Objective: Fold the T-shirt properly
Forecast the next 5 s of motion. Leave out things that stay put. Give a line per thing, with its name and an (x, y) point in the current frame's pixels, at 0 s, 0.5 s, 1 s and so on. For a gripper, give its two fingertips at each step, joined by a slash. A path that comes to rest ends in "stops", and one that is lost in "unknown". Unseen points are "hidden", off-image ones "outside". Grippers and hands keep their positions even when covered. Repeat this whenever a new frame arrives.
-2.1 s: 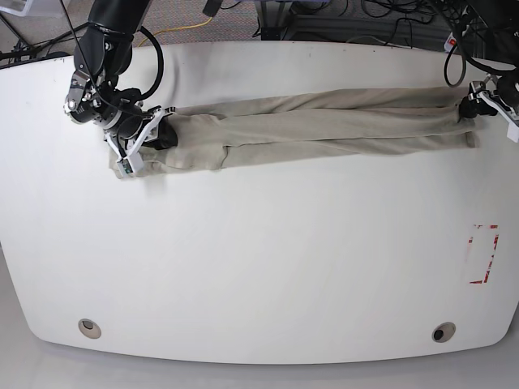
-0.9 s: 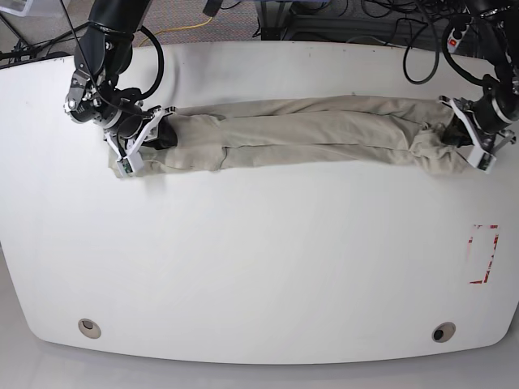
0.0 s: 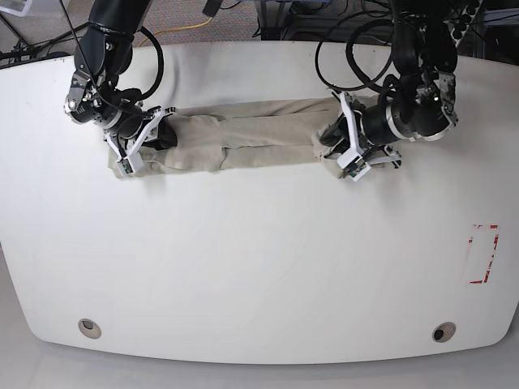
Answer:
beige T-shirt: (248, 136) (247, 136) (247, 137) (247, 137) (247, 138) (246, 138) (247, 139) (230, 148) (238, 163) (263, 172) (278, 171)
robot's left gripper: (328, 149)/(325, 146) (306, 157)/(295, 144) (310, 168)/(293, 145) (376, 161)/(357, 142) (351, 133)/(339, 120) (360, 146)/(347, 133) (366, 149)/(353, 136) (341, 154)/(329, 140) (318, 168)/(305, 156) stops
robot's right gripper: (170, 143)/(164, 144) (170, 143)/(164, 144) (170, 143)/(164, 145) (164, 149)/(157, 151) (118, 171)/(88, 167) (118, 163)/(97, 155) (142, 154)/(135, 151) (127, 160)/(124, 160) (179, 183)/(176, 184) (244, 195)/(241, 197) (289, 190)/(287, 192)

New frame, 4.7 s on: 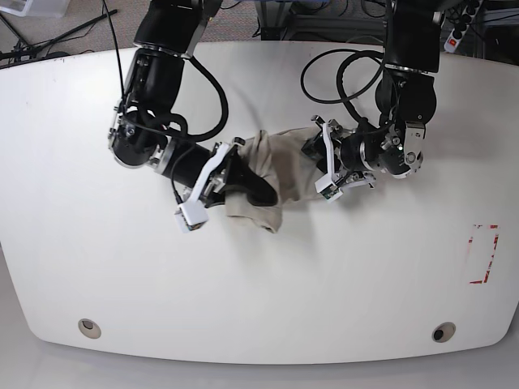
beige T-shirt: (274, 174) (280, 169) (288, 165) (288, 165) (284, 168) (285, 170) (285, 173) (285, 174) (286, 171) (295, 164) (303, 161)
robot's left gripper: (318, 166)/(306, 154) (321, 168)/(308, 156) (360, 192)/(344, 181) (448, 174)/(432, 163) (455, 153)/(439, 142) (430, 157)/(415, 144) (334, 172)/(321, 155) (315, 161)/(303, 144) (344, 169)/(333, 153) (367, 192)/(356, 177) (386, 213)/(373, 197)
robot's right gripper: (265, 202)/(263, 204) (290, 184)/(286, 187) (296, 181)/(281, 189) (315, 185)/(299, 194) (324, 173)/(309, 180) (311, 212)/(297, 218) (251, 220)/(237, 224) (253, 223)/(237, 228) (237, 199)/(221, 206) (239, 167)/(224, 177) (236, 176)/(220, 187)

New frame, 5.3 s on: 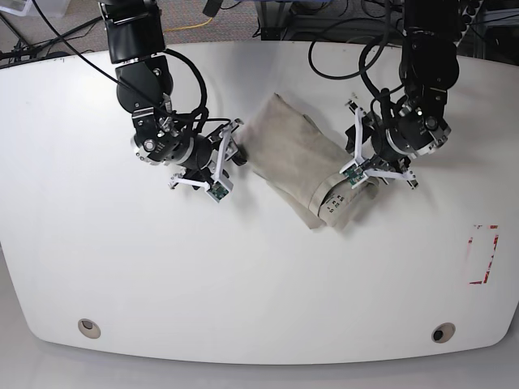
beige T-shirt: (308, 162) (328, 156) (333, 158) (336, 159) (368, 162) (476, 152) (507, 143) stops
robot's left gripper: (361, 168)/(348, 152) (385, 165)/(370, 151) (374, 176)/(357, 162) (346, 179)/(321, 162) (379, 174)/(356, 163) (489, 157)/(467, 151) outside/(511, 158) (509, 207)/(485, 201) (451, 164)/(423, 161) (422, 56)/(393, 53) outside
robot's right gripper: (242, 165)/(227, 177) (286, 127)/(272, 140) (311, 113)/(299, 128) (274, 140)/(260, 154) (251, 151)/(236, 163) (245, 157)/(229, 169) (244, 153)/(229, 165) (224, 167)/(207, 179) (168, 142)/(149, 147) (154, 59)/(136, 62) outside

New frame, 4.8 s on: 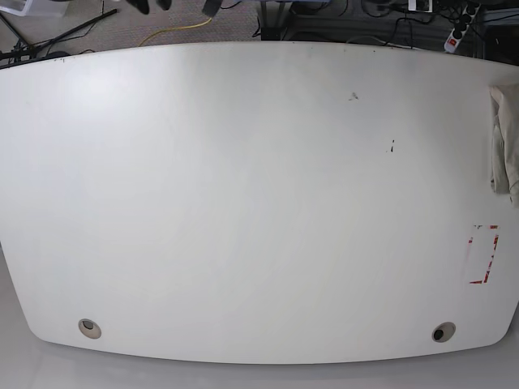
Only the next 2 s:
robot's left gripper: (414, 8)/(386, 5) outside outside (383, 2)/(362, 1) (377, 7)/(356, 5)
robot's right gripper: (166, 8)/(149, 11) outside outside outside (193, 4)/(178, 4)

